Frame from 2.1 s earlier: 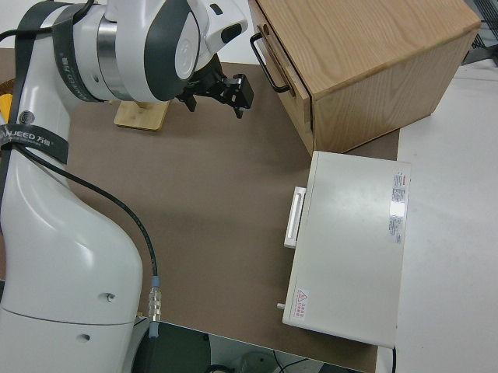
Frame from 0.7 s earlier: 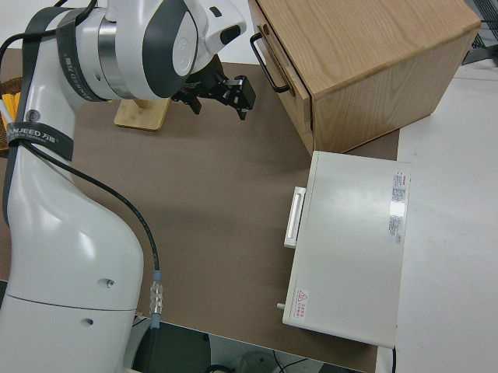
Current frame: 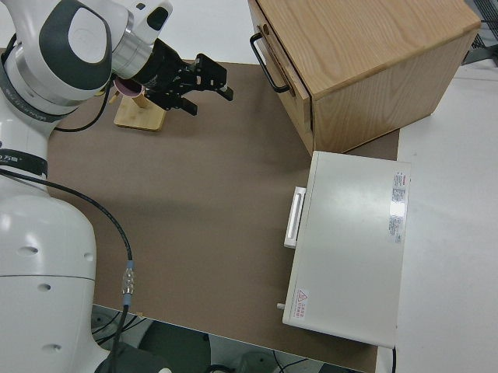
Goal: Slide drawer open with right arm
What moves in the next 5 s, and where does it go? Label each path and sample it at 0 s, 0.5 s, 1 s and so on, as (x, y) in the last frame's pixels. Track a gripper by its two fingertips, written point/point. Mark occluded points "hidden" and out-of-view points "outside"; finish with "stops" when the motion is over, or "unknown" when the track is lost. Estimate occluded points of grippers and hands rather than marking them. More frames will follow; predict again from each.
wooden drawer with black handle: (335, 45) (335, 45) (335, 45) (335, 45) (335, 45) (333, 46) (331, 47) (329, 47) (327, 48) stops
black robot gripper: (195, 113)/(231, 99) (213, 101)/(234, 81) (231, 89)/(238, 63) (247, 79)/(244, 49) (262, 74)/(257, 43) (266, 71)/(262, 45) (267, 67)/(264, 49) (268, 64)/(265, 53) (267, 64)/(264, 54) (265, 65)/(262, 55) (258, 67)/(255, 53)

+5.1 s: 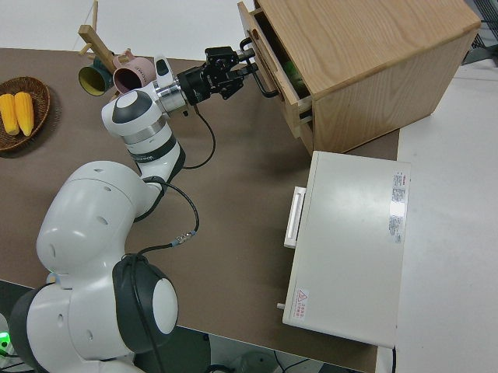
wooden drawer with black handle: (324, 50) (314, 54) (303, 59) (279, 70) (256, 80) (237, 89) stops
small green packet: (296, 75) (287, 79) (276, 84) (253, 95) (230, 106) (211, 114) stops
black robot gripper: (257, 67)/(254, 53) (247, 69)/(244, 59) (235, 73)/(233, 65) (212, 84)/(210, 76) (189, 95)/(187, 87) (170, 105)/(167, 96) (168, 109)/(163, 92) (165, 113)/(158, 88) (137, 121)/(135, 98) (115, 125)/(123, 107) (145, 113)/(175, 104)

